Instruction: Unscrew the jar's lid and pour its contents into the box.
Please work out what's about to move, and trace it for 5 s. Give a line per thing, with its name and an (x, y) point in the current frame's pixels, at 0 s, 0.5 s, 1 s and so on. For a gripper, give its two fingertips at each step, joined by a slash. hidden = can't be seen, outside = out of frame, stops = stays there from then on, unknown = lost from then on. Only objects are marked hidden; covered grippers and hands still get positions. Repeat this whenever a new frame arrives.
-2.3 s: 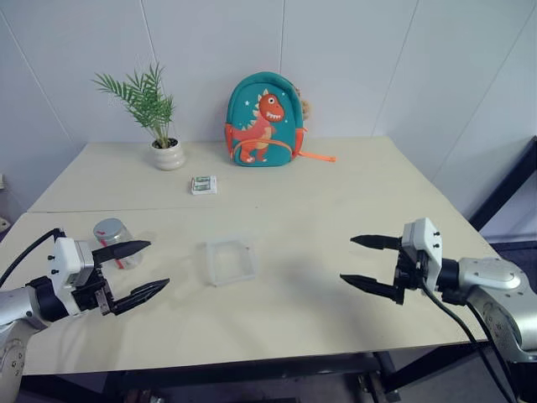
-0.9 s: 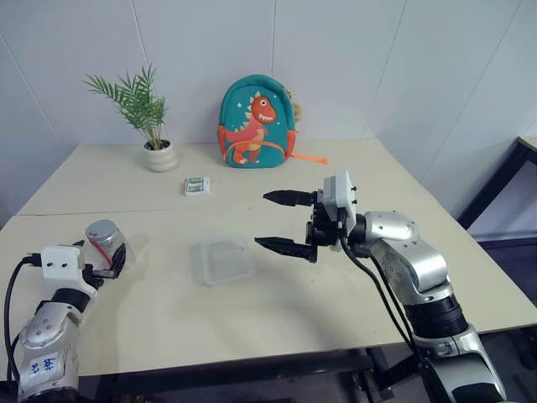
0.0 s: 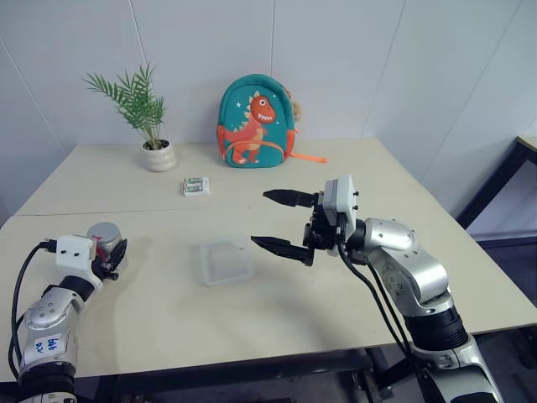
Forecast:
silver jar with red stripe: (110, 249) (185, 232) (224, 233) (234, 238) (241, 243) (247, 255) (247, 260) (243, 256) (242, 253) (240, 250) (239, 249)
round grey lid with red mark: (104, 233) (179, 212) (221, 212) (232, 216) (238, 221) (244, 232) (244, 236) (241, 233) (239, 231) (237, 228) (236, 228)
left gripper: (91, 238)/(127, 239) (181, 219)/(205, 229) (223, 220)/(241, 236) (233, 225)/(252, 242) (239, 230)/(259, 247) (246, 241)/(266, 260) (246, 244)/(267, 266) (243, 241)/(263, 262) (241, 238)/(261, 258) (239, 236)/(259, 254) (238, 235)/(258, 253)
right gripper: (263, 194)/(250, 238) (244, 179)/(225, 219) (231, 189)/(203, 221) (232, 199)/(207, 227) (235, 207)/(217, 231) (234, 219)/(229, 246) (242, 223)/(244, 257) (246, 217)/(244, 254) (239, 210)/(228, 245) (232, 206)/(215, 239) (271, 199)/(256, 226)

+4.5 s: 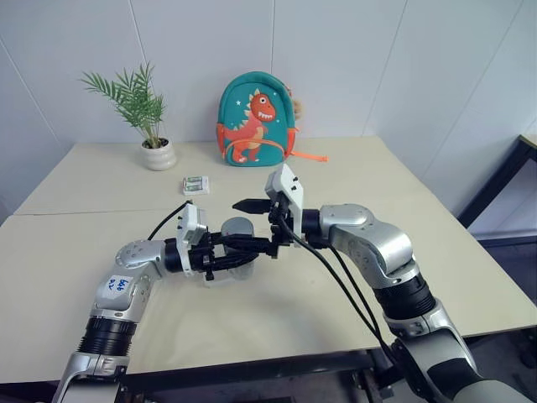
right gripper: (232, 206)/(215, 239) (271, 199)/(256, 226) (311, 191)/(297, 213) (291, 194)/(278, 220) (267, 201)/(253, 229) (243, 207)/(228, 238) (272, 197)/(260, 224) (267, 197)/(253, 225) (236, 208)/(219, 240) (252, 204)/(237, 235) (267, 200)/(254, 228)

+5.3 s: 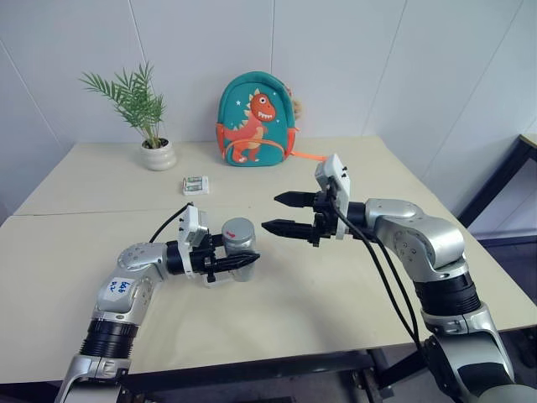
silver jar with red stripe: (241, 251) (242, 251) (243, 251) (243, 251) (243, 251) (239, 251) (236, 243) (228, 232) (209, 219) (195, 215) (198, 211)
round grey lid with red mark: (238, 229) (239, 229) (240, 229) (240, 221) (240, 210) (331, 201) (357, 245) (353, 249) stops
left gripper: (241, 238)/(261, 255) (242, 238)/(261, 255) (243, 238)/(262, 255) (243, 237)/(263, 255) (243, 237)/(264, 255) (239, 238)/(259, 254) (235, 230)/(257, 244) (226, 219)/(248, 231) (208, 208)/(229, 217) (192, 205)/(214, 213) (196, 202)/(217, 216)
right gripper: (274, 198)/(261, 224) (258, 205)/(247, 233) (238, 216)/(227, 248) (238, 209)/(226, 235) (238, 200)/(227, 221) (330, 194)/(318, 205) (360, 236)/(343, 245) (355, 224)/(333, 242) (339, 206)/(323, 240) (326, 205)/(313, 245) (316, 204)/(301, 242)

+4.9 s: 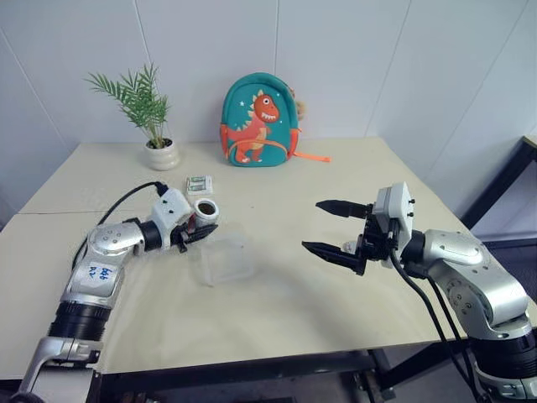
silver jar with red stripe: (200, 217) (190, 185) (200, 190) (199, 193) (199, 200) (149, 195) (109, 230) (106, 236) (106, 236) (107, 235) (103, 237)
left gripper: (196, 207)/(218, 225) (193, 181)/(212, 178) (202, 189)/(223, 186) (200, 191)/(221, 189) (193, 193)/(214, 186) (136, 190)/(169, 189) (91, 222)/(123, 220) (87, 227)/(124, 226) (78, 228)/(120, 228) (79, 234)/(122, 240) (129, 239)/(156, 266)
right gripper: (315, 204)/(301, 243) (317, 206)/(301, 240) (316, 199)/(296, 230) (314, 192)/(294, 222) (309, 194)/(288, 222) (298, 189)/(284, 223) (289, 199)/(283, 239) (291, 207)/(285, 247) (290, 210)/(285, 250) (298, 218)/(293, 258) (311, 226)/(305, 267)

